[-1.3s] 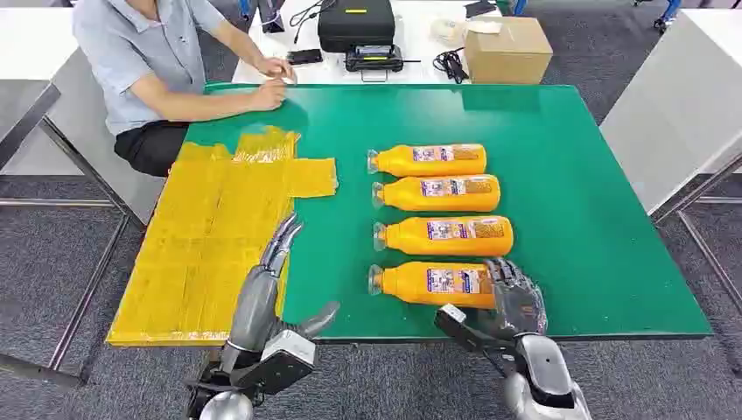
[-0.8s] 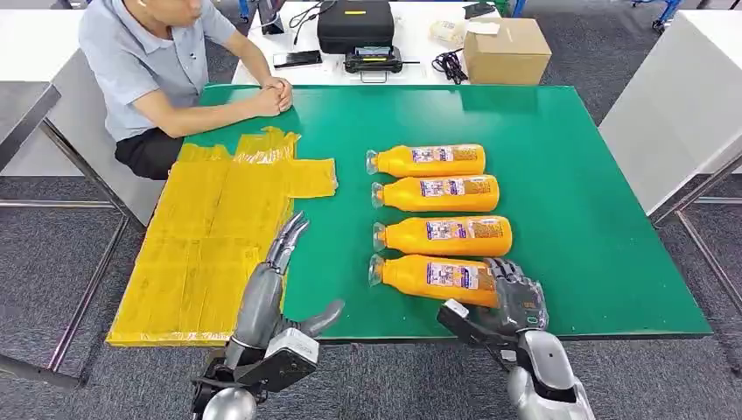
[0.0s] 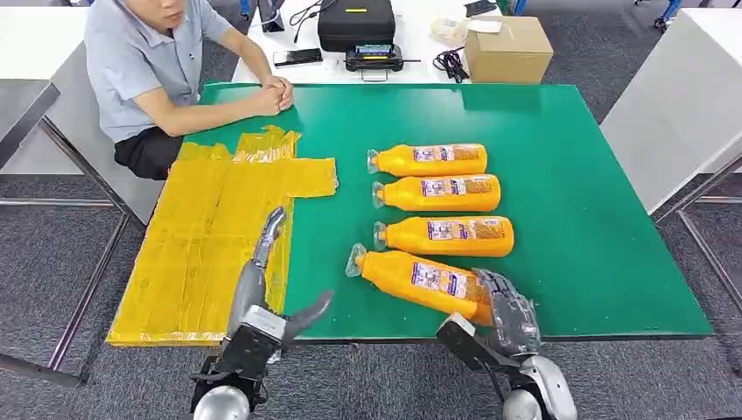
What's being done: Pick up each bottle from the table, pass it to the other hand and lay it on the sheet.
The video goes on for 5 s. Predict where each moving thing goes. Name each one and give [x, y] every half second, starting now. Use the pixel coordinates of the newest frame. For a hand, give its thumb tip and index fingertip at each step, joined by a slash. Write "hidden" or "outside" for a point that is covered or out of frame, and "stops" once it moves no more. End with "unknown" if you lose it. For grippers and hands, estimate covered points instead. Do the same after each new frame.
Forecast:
orange detergent bottle: [427, 283] [390, 278] [354, 272] [318, 267] [300, 282] [301, 282] [308, 277] [300, 262] [268, 255] [248, 266] [244, 264]
left robot hand: [330, 294]/[282, 211] [334, 301]/[293, 216] [338, 308]/[305, 221] [342, 316]/[317, 226] [334, 315]/[313, 217] [330, 311]/[309, 224] [340, 303]/[323, 241] [326, 286]/[317, 228] [291, 277]/[296, 224] [274, 284]/[280, 237] [272, 283]/[276, 236]
right robot hand: [466, 325]/[474, 270] [432, 321]/[442, 261] [397, 316]/[410, 251] [363, 312]/[378, 241] [347, 324]/[354, 254] [346, 326]/[352, 255] [350, 324]/[364, 249] [363, 314]/[395, 236] [374, 299]/[413, 226] stops

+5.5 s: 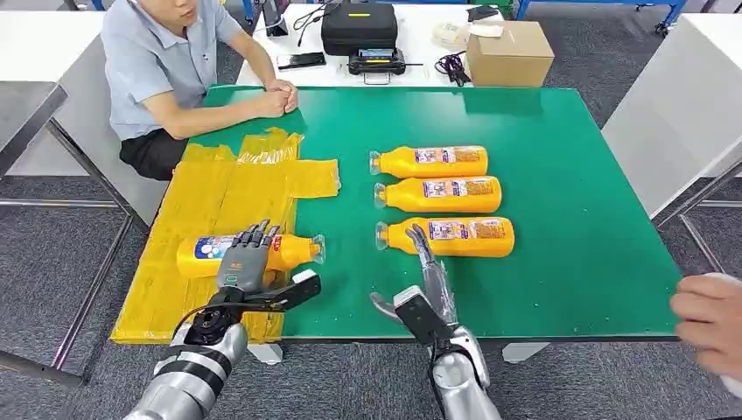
orange detergent bottle: [247, 255] [246, 263] [246, 263] [246, 263] [246, 263] [246, 263] [243, 171] [242, 128] stops
orange detergent bottle: [446, 236] [446, 236] [450, 236] [454, 237] [468, 253] [472, 258] [472, 256] [472, 255] [472, 255] [473, 253] [475, 249]
left robot hand: [278, 276]/[278, 227] [291, 278]/[303, 238] [330, 296]/[339, 239] [369, 314]/[375, 241] [385, 320]/[385, 240] [381, 317]/[381, 237] [378, 320]/[379, 240] [377, 321]/[379, 241] [377, 322]/[379, 241] [379, 324]/[381, 242] [382, 325]/[384, 243]
right robot hand: [372, 296]/[409, 227] [377, 296]/[416, 229] [412, 289]/[440, 223] [447, 281]/[464, 217] [456, 278]/[470, 216] [453, 278]/[467, 222] [455, 278]/[471, 223] [461, 279]/[477, 223] [468, 280]/[485, 222] [477, 278]/[494, 224] [486, 276]/[504, 227]
human hand on the left: [283, 91]/[291, 97] [282, 91]/[290, 97] [326, 146]/[334, 156] [370, 202]/[379, 214] [401, 236]/[409, 251] [317, 236]/[305, 269] [275, 155]/[266, 182] [286, 97]/[289, 110] [300, 87]/[310, 96] stops
human hand on the right: [283, 86]/[297, 97] [282, 86]/[296, 97] [281, 90]/[294, 101] [280, 94]/[293, 105] [279, 95]/[291, 107] [279, 95]/[291, 107] [280, 94]/[293, 105] [291, 86]/[306, 96] [297, 84]/[313, 93] stops

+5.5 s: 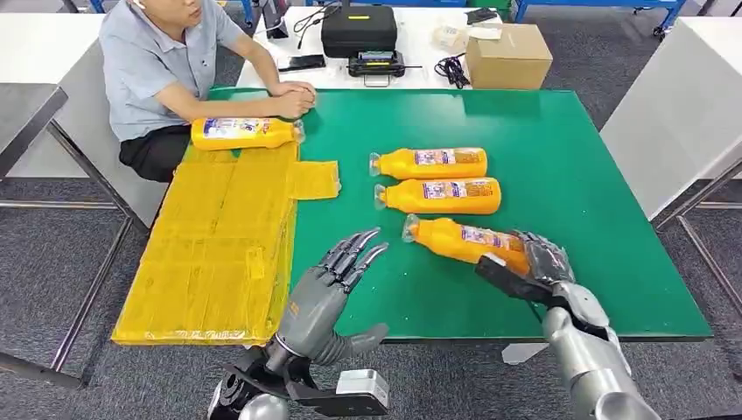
orange detergent bottle: [477, 245] [477, 247] [414, 255] [374, 236] [338, 240] [316, 247] [305, 254] [317, 255] [332, 261] [268, 247] [252, 266]
left robot hand: [386, 327]/[387, 245] [379, 314]/[359, 227] [327, 287]/[277, 204] [340, 299]/[301, 218] [348, 296]/[310, 218] [343, 287]/[308, 213] [335, 278]/[303, 215] [345, 284]/[313, 220] [339, 292]/[318, 229] [288, 271]/[288, 218] [269, 287]/[272, 240]
right robot hand: [496, 274]/[514, 231] [501, 280]/[512, 241] [443, 298]/[452, 242] [393, 282]/[414, 224] [363, 285]/[377, 227] [343, 296]/[352, 235] [333, 304]/[340, 239] [337, 307]/[350, 238] [371, 311]/[395, 252] [379, 314]/[405, 249] [378, 312]/[399, 248]

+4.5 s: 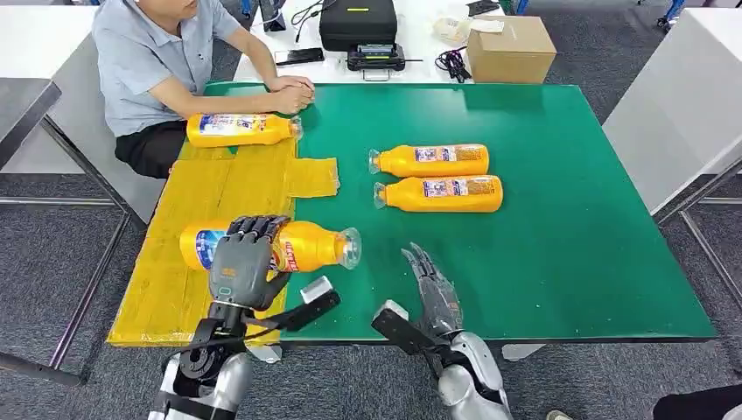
orange detergent bottle: [268, 247] [252, 266] [246, 269] [246, 265] [249, 262] [248, 259] [247, 256] [247, 256] [247, 256] [247, 256] [240, 217]
orange detergent bottle: [439, 194] [439, 194] [439, 194] [439, 194] [439, 194] [439, 194] [439, 194] [442, 195] [455, 223] [470, 259] [469, 256]
left robot hand: [288, 271]/[288, 218] [269, 287]/[272, 240] [264, 290]/[268, 244] [267, 280]/[270, 227] [271, 277]/[272, 225] [293, 262]/[300, 205] [315, 246]/[328, 184] [344, 303]/[312, 212] [342, 309]/[298, 214] [333, 303]/[285, 211] [348, 310]/[307, 218]
right robot hand: [379, 314]/[405, 249] [378, 312]/[399, 248] [376, 314]/[395, 253] [374, 310]/[393, 249] [374, 307]/[392, 247] [373, 307]/[391, 247] [372, 307]/[391, 246] [460, 289]/[482, 226] [490, 286]/[512, 223] [506, 288]/[526, 225] [501, 283]/[519, 224]
human hand on the left: [301, 88]/[312, 97] [301, 88]/[312, 97] [301, 88]/[312, 97] [303, 89]/[313, 99] [304, 93]/[313, 101] [306, 88]/[315, 97] [308, 84]/[318, 93] [375, 164]/[379, 183] [386, 200]/[390, 221] [383, 225]/[388, 246] [287, 195]/[286, 225]
bystander's human hand: outside [712, 255]/[689, 265] [689, 267]/[664, 275] [684, 278]/[660, 287] outside outside outside outside outside outside outside

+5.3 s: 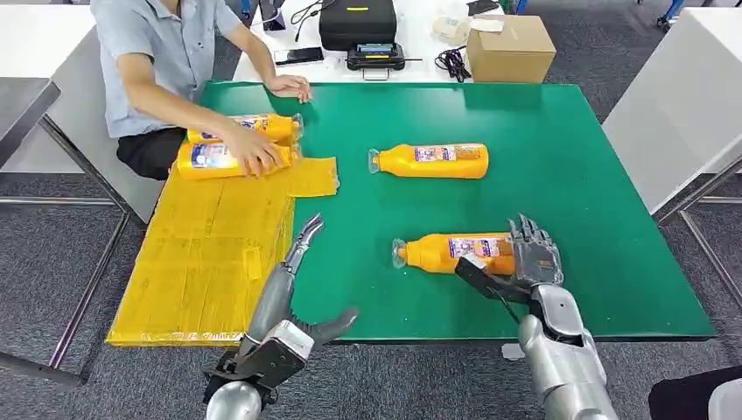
orange detergent bottle: [467, 253] [467, 253] [466, 249] [473, 248] [457, 248] [442, 247] [413, 229] [375, 232] [338, 242] [327, 247] [329, 249]
left robot hand: [356, 311]/[321, 219] [362, 313]/[330, 222] [366, 316]/[335, 223] [370, 318]/[342, 225] [358, 306]/[324, 220] [347, 294]/[306, 216] [345, 292]/[311, 222] [356, 293]/[323, 222] [360, 278]/[322, 212] [353, 269]/[317, 207] [352, 265]/[319, 218]
right robot hand: [492, 276]/[510, 220] [480, 276]/[496, 219] [479, 275]/[489, 227] [487, 273]/[497, 229] [471, 281]/[481, 235] [456, 289]/[464, 241] [422, 274]/[436, 223] [390, 278]/[403, 224] [359, 290]/[364, 232] [346, 298]/[350, 240] [345, 296]/[354, 240]
human hand on the left: [279, 147]/[279, 165] [293, 77]/[303, 88] [300, 86]/[308, 95] stops

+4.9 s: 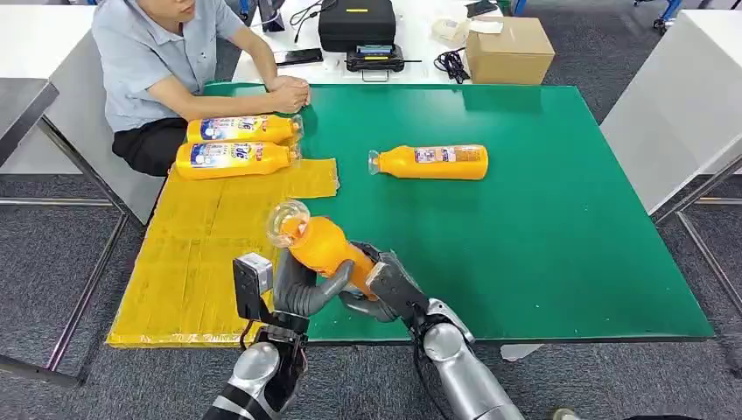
orange detergent bottle: [327, 248] [336, 251] [327, 253] [288, 252] [262, 254] [254, 259] [248, 263] [250, 259] stops
orange detergent bottle: [430, 160] [430, 160] [430, 160] [430, 160] [430, 160] [430, 160] [430, 160] [430, 160] [430, 160] [431, 164] [438, 184]
left robot hand: [350, 263]/[318, 217] [361, 272]/[326, 220] [351, 277]/[323, 222] [311, 276]/[302, 224] [284, 275]/[288, 225] [279, 275]/[282, 224] [275, 274]/[279, 224] [281, 271]/[286, 221] [298, 267]/[311, 207] [325, 269]/[329, 204] [332, 284]/[296, 211]
right robot hand: [342, 296]/[350, 242] [355, 299]/[369, 232] [367, 297]/[387, 224] [378, 288]/[404, 220] [384, 283]/[414, 217] [384, 282]/[413, 216] [384, 282]/[413, 216] [384, 282]/[412, 215] [384, 282]/[412, 217] [389, 279]/[423, 216] [422, 274]/[474, 215]
human hand on the left: [299, 88]/[307, 96] [299, 87]/[307, 96] [299, 87]/[307, 96] [299, 87]/[307, 96] [300, 87]/[308, 97] [301, 88]/[309, 98] [302, 90]/[310, 99] [303, 91]/[311, 100] [304, 87]/[312, 95] [321, 96]/[328, 107] [379, 162]/[374, 184]
bystander's human hand: outside outside outside outside [733, 257]/[720, 267] [715, 260]/[695, 269] [708, 245]/[687, 255] [740, 174]/[734, 188] outside outside outside

